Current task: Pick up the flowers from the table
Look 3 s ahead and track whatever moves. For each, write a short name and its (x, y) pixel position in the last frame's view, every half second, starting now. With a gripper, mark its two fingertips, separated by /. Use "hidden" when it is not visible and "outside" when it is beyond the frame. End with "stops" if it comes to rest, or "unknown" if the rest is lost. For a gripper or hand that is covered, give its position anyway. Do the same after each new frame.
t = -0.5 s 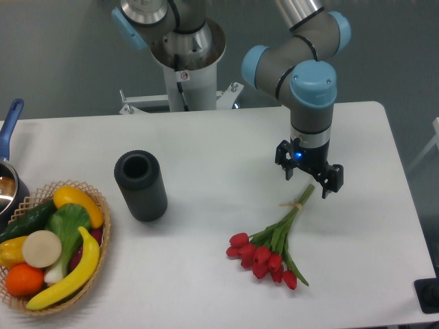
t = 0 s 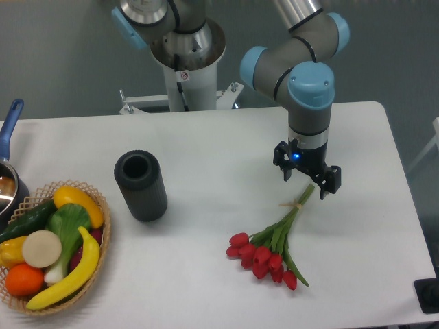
bunch of red tulips: (274, 241) (274, 241) (274, 241) (274, 241) (274, 241) (278, 241) (284, 239)
gripper: (323, 196)/(289, 179) (308, 205)/(276, 188) (299, 222)/(268, 204) (297, 231)/(266, 214) (288, 240)/(268, 229) (278, 236)/(278, 236) (304, 230)/(304, 230)

